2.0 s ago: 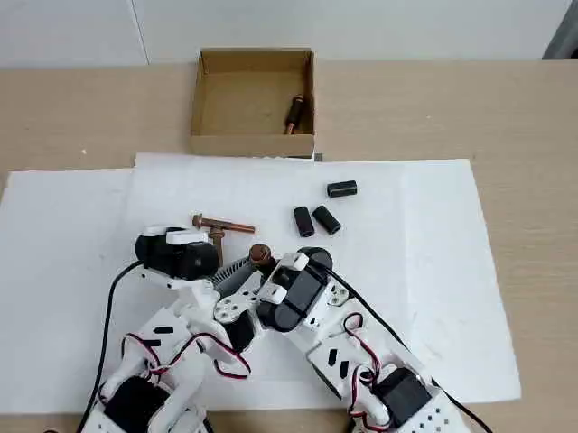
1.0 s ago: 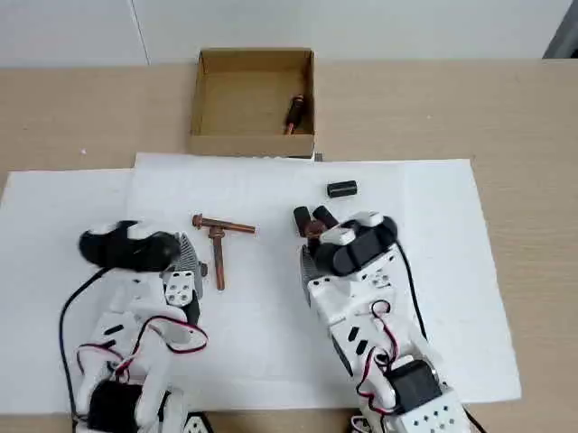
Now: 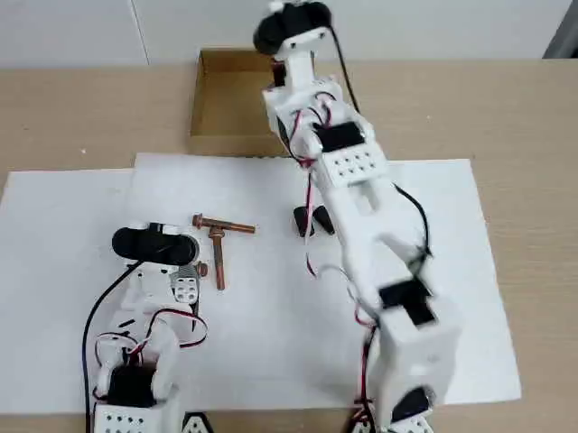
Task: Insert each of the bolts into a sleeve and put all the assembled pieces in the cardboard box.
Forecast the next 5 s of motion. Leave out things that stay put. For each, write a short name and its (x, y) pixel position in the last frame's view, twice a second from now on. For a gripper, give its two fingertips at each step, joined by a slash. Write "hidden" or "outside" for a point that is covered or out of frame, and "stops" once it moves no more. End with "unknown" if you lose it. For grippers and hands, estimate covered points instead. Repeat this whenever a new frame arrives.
copper flange bolt: (280, 74) (269, 91) (263, 102) hidden hidden (274, 107) stops
black cylindrical sleeve: (281, 78) hidden hidden hidden hidden hidden (276, 120) stops
left gripper: (182, 240)/(189, 240) (182, 240)/(189, 240) (182, 240)/(189, 240) (182, 240)/(189, 240) (182, 240)/(189, 240) (182, 240)/(189, 240) (182, 240)/(189, 240) (182, 240)/(189, 240) (182, 240)/(189, 240) (170, 233)/(176, 233) (157, 226)/(164, 226)
right gripper: (273, 84)/(291, 78) (265, 102)/(283, 94) (264, 125)/(283, 116) (271, 155)/(294, 148) (279, 187)/(305, 180) (285, 218)/(315, 211) (289, 225)/(316, 216) (293, 225)/(316, 218) (296, 226)/(315, 220) (338, 235)/(357, 232) (381, 245)/(399, 244)

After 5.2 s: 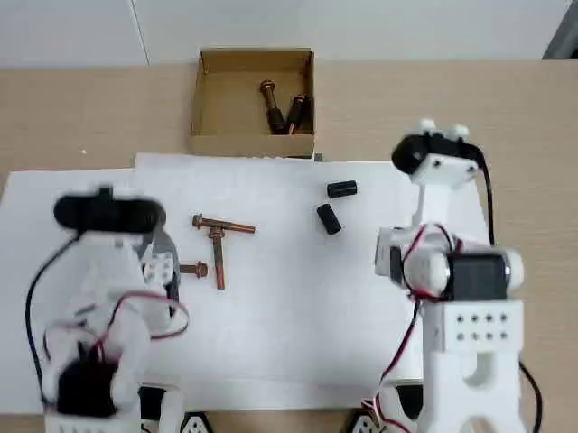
copper flange bolt: (218, 257) (218, 257) (218, 257) (218, 257) (227, 248) (236, 238) (230, 226) (227, 214) (226, 212) (237, 222) (247, 231)
black cylindrical sleeve: hidden hidden hidden (430, 255) (431, 256) (432, 256) (420, 259) (378, 250) (328, 248) (300, 258) (278, 266)
left gripper: (152, 223)/(159, 224) (170, 230)/(183, 231) (188, 237)/(208, 238) (206, 244)/(232, 244) (218, 235)/(237, 236) (230, 226)/(243, 227) (225, 215)/(238, 217) (220, 205)/(235, 207) (220, 202)/(234, 202) (226, 211)/(240, 207) (233, 219)/(247, 214)
right gripper: (397, 249)/(416, 249) (405, 252)/(424, 253) (412, 254)/(431, 257) (420, 257)/(439, 261) (421, 257)/(440, 261) (422, 257)/(441, 261) (410, 259)/(430, 261) (368, 249)/(388, 246) (318, 249)/(337, 241) (290, 261)/(308, 250) (267, 271)/(285, 256)

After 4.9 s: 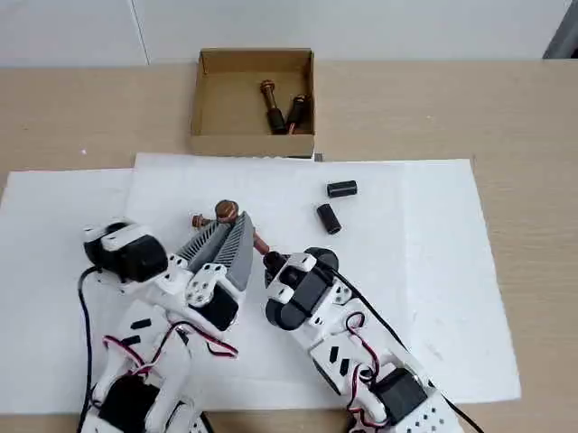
copper flange bolt: (245, 229) (254, 239) (263, 250) (273, 260) (284, 261) (284, 220) (281, 167) (278, 115) hidden hidden hidden
black cylindrical sleeve: (278, 266) (278, 266) (277, 265) hidden (285, 262) (284, 223) (283, 173) (281, 124) hidden hidden hidden
left gripper: (231, 217)/(245, 212) (242, 227)/(255, 222) (253, 237)/(266, 233) (249, 243)/(270, 241) (224, 229)/(262, 233) (212, 230)/(243, 234) (202, 235)/(222, 237) (192, 239)/(200, 239) stops
right gripper: (267, 272)/(285, 256) (267, 270)/(284, 254) (267, 268)/(283, 251) (268, 267)/(284, 252) (273, 266)/(290, 252) (274, 227)/(291, 214) (272, 178)/(291, 168) (271, 129)/(290, 121) (271, 128)/(287, 118) (272, 140)/(286, 128) (279, 158)/(298, 148)

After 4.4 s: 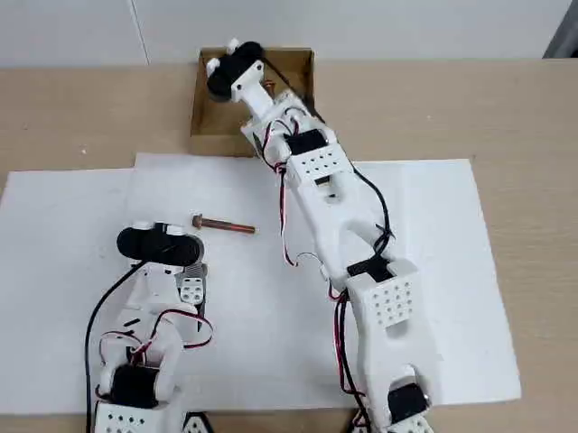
left gripper: (190, 240)/(196, 240) (190, 240)/(196, 240) (190, 240)/(196, 240) (190, 240)/(196, 240) (190, 240)/(196, 240) (189, 240)/(195, 240) (187, 240)/(194, 240) (186, 239)/(192, 239) (173, 238)/(179, 238) (152, 235)/(159, 236) (155, 250)/(167, 262)
right gripper: (270, 136)/(284, 124) (278, 155)/(295, 144) (285, 173)/(307, 165) (294, 192)/(319, 184) (303, 211)/(330, 201) (313, 217)/(340, 208) (325, 206)/(349, 199) (337, 195)/(357, 190) (365, 214)/(384, 212) (406, 254)/(424, 255) (400, 266)/(419, 267)

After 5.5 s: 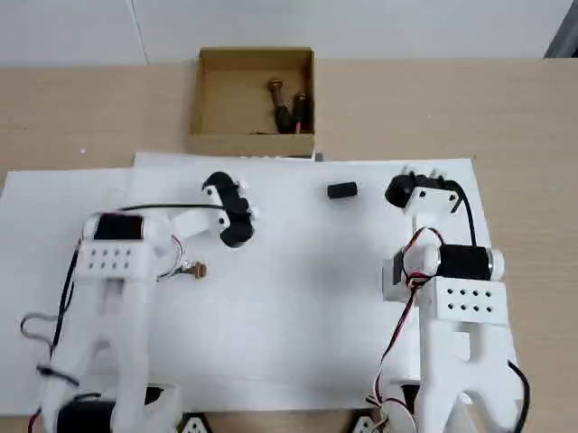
copper flange bolt: (178, 269) (178, 269) (178, 268) (178, 265) (182, 259) (205, 246) (228, 233) (227, 231) (229, 237) (237, 232) (252, 239)
black cylindrical sleeve: hidden hidden hidden hidden hidden hidden (419, 267) (368, 261) (314, 262) (283, 269) (278, 271)
left gripper: (173, 248)/(176, 277) (177, 250)/(179, 278) (181, 253)/(182, 277) (185, 259)/(186, 272) (189, 253)/(191, 264) (209, 237)/(217, 246) (228, 221)/(242, 227) (224, 225)/(242, 225) (221, 228)/(237, 228) (226, 222)/(241, 217) (241, 228)/(257, 223)
right gripper: (399, 267)/(418, 268) (399, 267)/(418, 268) (399, 267)/(418, 268) (399, 267)/(418, 268) (400, 268)/(419, 269) (403, 268)/(424, 269) (407, 268)/(429, 270) (357, 262)/(378, 258) (303, 266)/(323, 257) (271, 274)/(291, 261) (266, 275)/(285, 261)

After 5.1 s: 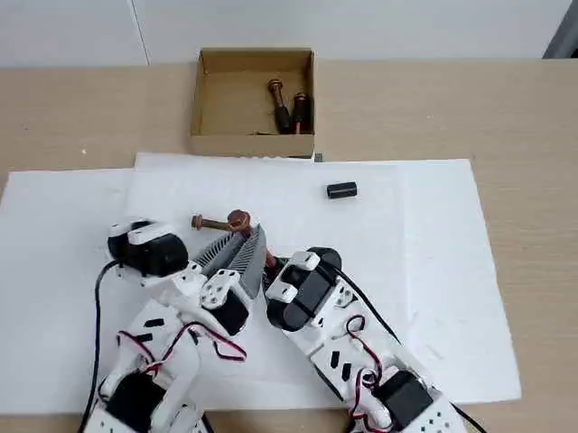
copper flange bolt: (255, 241) (270, 262) (271, 269) (280, 275) (320, 252) hidden (293, 91) hidden hidden hidden (267, 94)
black cylindrical sleeve: (278, 272) (277, 272) (276, 272) (279, 276) hidden hidden (294, 94) hidden hidden hidden (268, 107)
left gripper: (245, 230)/(260, 225) (262, 253)/(279, 251) (257, 250)/(282, 261) (230, 224)/(270, 231) (196, 219)/(202, 217) (172, 230)/(179, 230) stops
right gripper: (266, 275)/(285, 261) (266, 276)/(284, 262) (266, 276)/(283, 261) (266, 277)/(284, 262) (306, 254)/(325, 244) (322, 200)/(341, 193) (290, 116)/(309, 109) (268, 108)/(284, 97) (261, 108)/(282, 94) (273, 105)/(299, 87) (310, 113)/(335, 98)

